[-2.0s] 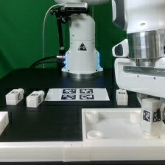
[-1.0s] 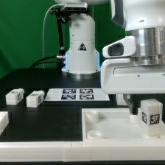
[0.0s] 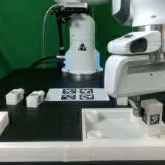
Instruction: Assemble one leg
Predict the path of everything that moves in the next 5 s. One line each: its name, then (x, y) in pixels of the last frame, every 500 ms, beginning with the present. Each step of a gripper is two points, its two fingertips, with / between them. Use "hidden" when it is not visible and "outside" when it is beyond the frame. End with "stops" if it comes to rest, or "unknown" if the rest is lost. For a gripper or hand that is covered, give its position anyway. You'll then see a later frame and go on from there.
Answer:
gripper: (143, 116)/outside (149, 115)/(162, 112) (145, 114)/(160, 114) (145, 113)/(157, 116) (141, 112)/(159, 117) (135, 114)/outside (138, 115)/outside (138, 116)/(163, 111) (144, 114)/(157, 112) (145, 113)/(160, 113) (148, 111)/(161, 114)

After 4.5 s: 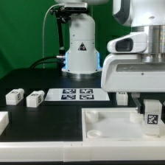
gripper: (145, 113)/(160, 113) (148, 111)/(161, 114) (147, 111)/(161, 115) (139, 111)/outside (139, 113)/outside (139, 115)/(163, 111) (146, 114)/(156, 112) (146, 113)/(160, 113) (146, 112)/(160, 115) (147, 112)/(158, 116) (139, 111)/(164, 117)

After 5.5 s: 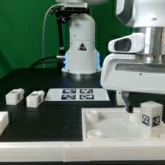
gripper: (134, 113)/outside (137, 114)/(164, 113) (138, 115)/(161, 112) (144, 114)/(155, 113) (145, 113)/(160, 114) (147, 112)/(160, 116) (146, 112)/(160, 117) (138, 113)/outside (136, 115)/outside (137, 115)/(161, 114) (141, 116)/(156, 115)

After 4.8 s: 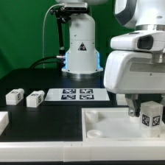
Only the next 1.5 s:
white table leg with tags: (151, 120) (147, 120) (142, 119) (133, 117)
white square tabletop: (123, 126) (117, 124) (113, 121) (107, 118)
gripper: (138, 116)/(159, 114) (142, 116)/(155, 115) (145, 114)/(161, 116) (131, 111)/(144, 116)

